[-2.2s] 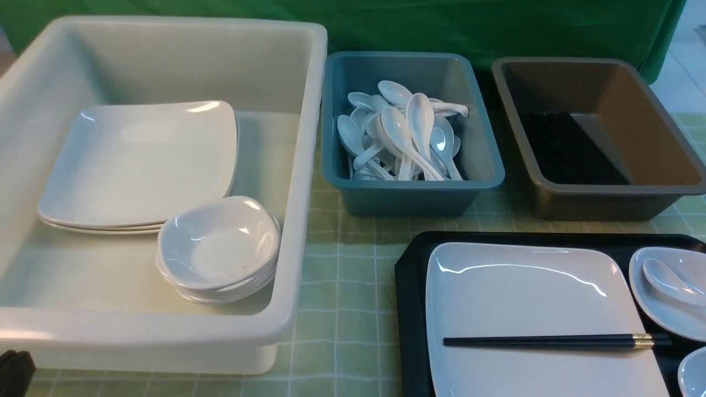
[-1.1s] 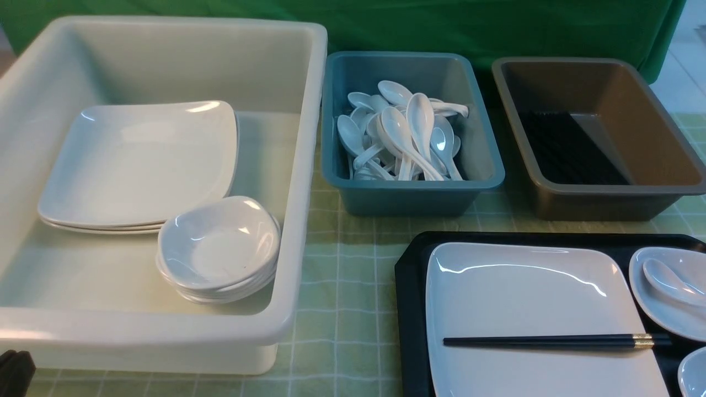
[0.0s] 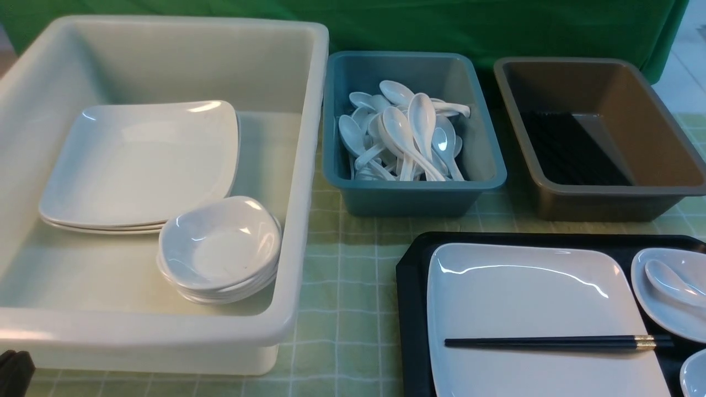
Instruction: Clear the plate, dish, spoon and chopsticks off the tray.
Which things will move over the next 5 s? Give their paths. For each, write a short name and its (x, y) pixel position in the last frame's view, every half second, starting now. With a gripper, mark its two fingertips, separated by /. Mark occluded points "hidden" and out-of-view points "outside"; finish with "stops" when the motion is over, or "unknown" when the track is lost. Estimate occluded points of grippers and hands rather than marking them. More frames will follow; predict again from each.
white soup spoon: (675, 283) (675, 283) (675, 283) (676, 282) (677, 280) (651, 166) (471, 63) (439, 113) (441, 130) stops
robot's right gripper: outside outside outside outside outside (688, 237)/(702, 233) (434, 84)/(446, 81) (426, 128)/(449, 120) (602, 254)/(605, 251) (613, 378)/(618, 337) (618, 377)/(617, 352)

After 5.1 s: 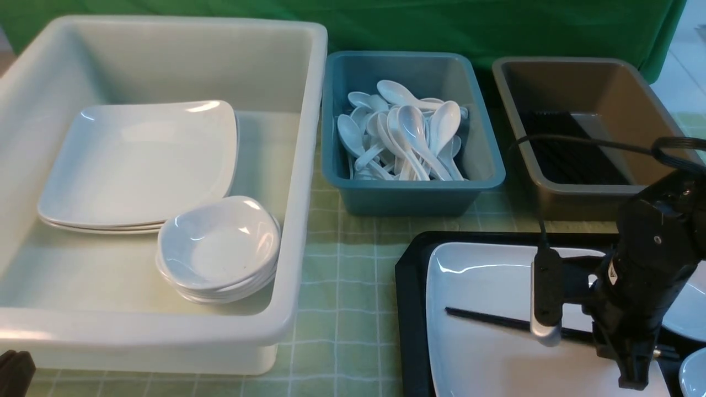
pair of black chopsticks: (561, 333) (606, 182) (622, 99) (595, 119) (569, 139) (558, 147) (558, 147) (558, 147) (558, 147) hidden (558, 147)
small white dish: (677, 292) (677, 292) (677, 292) (677, 292) (677, 292) (677, 292) (677, 292) (683, 277) (452, 184) (169, 172) (203, 221)
robot's right gripper: (620, 371)/(620, 361) (635, 248)/(640, 237) (594, 154)/(605, 153) (632, 156)/(639, 154) outside (669, 351)/(692, 331) (677, 355)/(692, 335) (697, 335)/(700, 330) (629, 209)/(632, 206) (226, 241)/(226, 237) (249, 248)/(246, 241)

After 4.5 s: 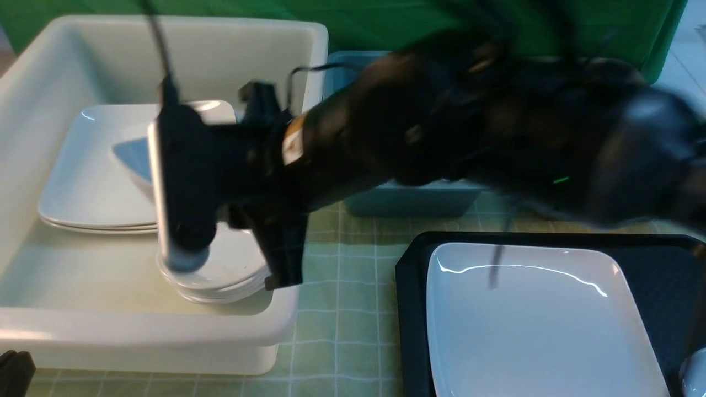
small white dish: (169, 172) (203, 221) (209, 230) (214, 237) stops
small white dish: (698, 378) (698, 378) (698, 378) (698, 378) hidden hidden (629, 332) (455, 216) (281, 99) (212, 217) (213, 229)
robot's right gripper: (226, 241)/(226, 237) (249, 248)/(246, 241) (243, 258)/(232, 231) (308, 186)/(310, 159) (705, 265)/(705, 265) outside outside outside (292, 181)/(293, 178) (234, 254)/(234, 250) (228, 269)/(227, 233)

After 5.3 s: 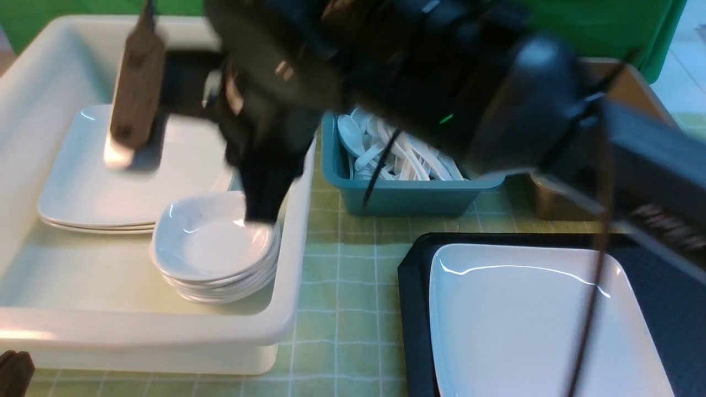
large white square plate: (545, 331) (545, 331) (545, 331) (545, 331) (545, 331) (545, 331) (545, 331) (545, 331) (545, 331) (553, 335) (594, 348)
robot's left gripper: (19, 363)/(21, 363) (19, 363)/(21, 363) (15, 339)/(16, 339) outside outside (169, 211)/(169, 211) (412, 322)/(415, 322) (440, 255)/(473, 262) (437, 264)/(468, 273) (449, 277)/(479, 284) (488, 307)/(516, 305)
robot's right gripper: (274, 189)/(278, 168) outside outside outside outside stops

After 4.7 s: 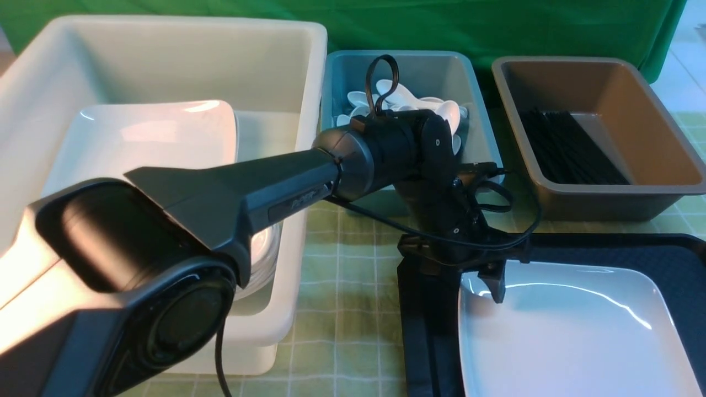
large white square plate: (578, 346) (607, 350) (569, 268) (234, 91) (124, 101) (111, 124) (124, 148) (134, 156) stops
robot's left gripper: (475, 293)/(507, 294) (501, 310)/(508, 309) (594, 172)/(597, 170) outside outside (32, 142)/(32, 139) (33, 183)/(49, 158) (36, 196)/(64, 166) (32, 137)/(33, 137) (23, 131)/(24, 131) (13, 122)/(14, 122)
robot's right gripper: outside outside outside outside outside outside outside outside outside (700, 357)/(701, 354) outside/(683, 396)

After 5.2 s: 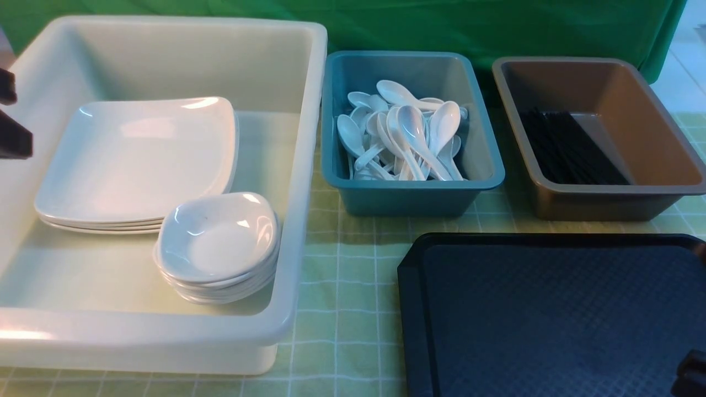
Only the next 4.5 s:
robot's left gripper: (27, 136)/(28, 136) (46, 141)/(47, 141) (43, 153)/(44, 153) (33, 174)/(33, 174) (26, 160)/(27, 160) outside outside outside outside (20, 359)/(21, 359)
robot's right gripper: outside/(684, 393) (687, 396)/(691, 383) outside outside outside stops

